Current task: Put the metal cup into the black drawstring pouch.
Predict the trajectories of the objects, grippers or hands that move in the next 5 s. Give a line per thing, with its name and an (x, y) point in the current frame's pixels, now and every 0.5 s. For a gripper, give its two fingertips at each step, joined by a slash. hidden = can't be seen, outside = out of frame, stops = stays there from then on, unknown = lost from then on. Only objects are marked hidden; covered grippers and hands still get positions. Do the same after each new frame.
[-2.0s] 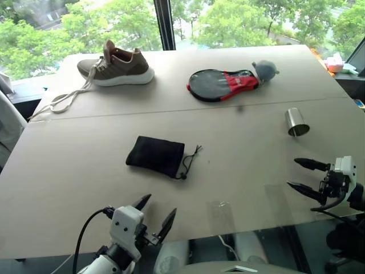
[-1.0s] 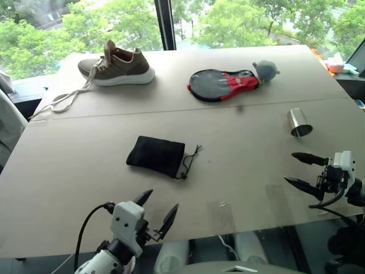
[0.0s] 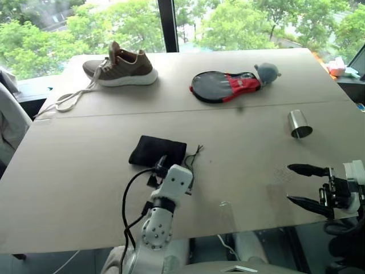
black drawstring pouch: (159, 155) (145, 151) (124, 146) (122, 138) (144, 125) (170, 119) (182, 115) (195, 112) (190, 115) (187, 105) (193, 121)
metal cup: (299, 124) (301, 125) (301, 125) (301, 125) (301, 125) (284, 123) (245, 122) (209, 119) (204, 122) (197, 112) (196, 122)
left gripper: (165, 155)/(192, 166) (146, 157)/(167, 162) (132, 157)/(139, 158) (123, 147)/(128, 148) (137, 129)/(141, 131) (161, 121)/(164, 123) (171, 116)/(174, 118) (185, 112)/(188, 115) (196, 118)/(198, 120) (205, 126)/(207, 128) (186, 110)/(189, 112)
right gripper: (287, 197)/(287, 167) (288, 194)/(289, 164) (287, 192)/(289, 163) (286, 171)/(294, 148) (290, 139)/(313, 127) (284, 130)/(308, 123) (251, 127)/(263, 121) (218, 122)/(222, 116) (210, 122)/(213, 116) (208, 119)/(212, 114) (215, 123)/(233, 113)

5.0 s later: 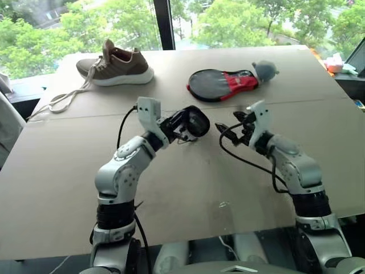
black drawstring pouch: (193, 121) (189, 114) (188, 108) (186, 105) (185, 106) (193, 103) (201, 105) (198, 108) hidden hidden hidden
left gripper: (186, 110)/(189, 112) (184, 101)/(187, 104) (184, 94)/(187, 97) (181, 91)/(184, 94) (176, 88)/(183, 90) (176, 67)/(195, 68) (192, 60)/(209, 68) (200, 61)/(207, 66) (198, 73)/(207, 79) (191, 89)/(205, 99) (179, 100)/(197, 112)
right gripper: (215, 123)/(233, 113) (205, 128)/(222, 115) (184, 132)/(202, 119) (186, 128)/(196, 121) (204, 107)/(207, 103) (211, 41)/(214, 35) (194, 29)/(196, 22) (189, 23)/(191, 16) outside outside outside

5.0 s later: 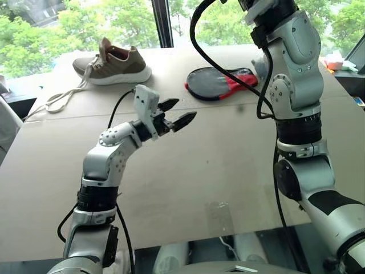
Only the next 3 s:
black drawstring pouch: hidden (115, 162) (78, 210) (79, 209) (92, 199) (143, 171) (163, 159)
left gripper: (179, 100)/(197, 112) (118, 91)/(141, 101) (106, 134)/(128, 140) (51, 164)/(76, 164) (43, 200)/(70, 194) (112, 170)/(131, 175) (141, 159)/(157, 170)
right gripper: outside (229, 0)/(259, 0) (257, 129)/(274, 116) (260, 145)/(275, 132) (258, 143)/(272, 131) (261, 142)/(276, 130) (262, 143)/(277, 130)

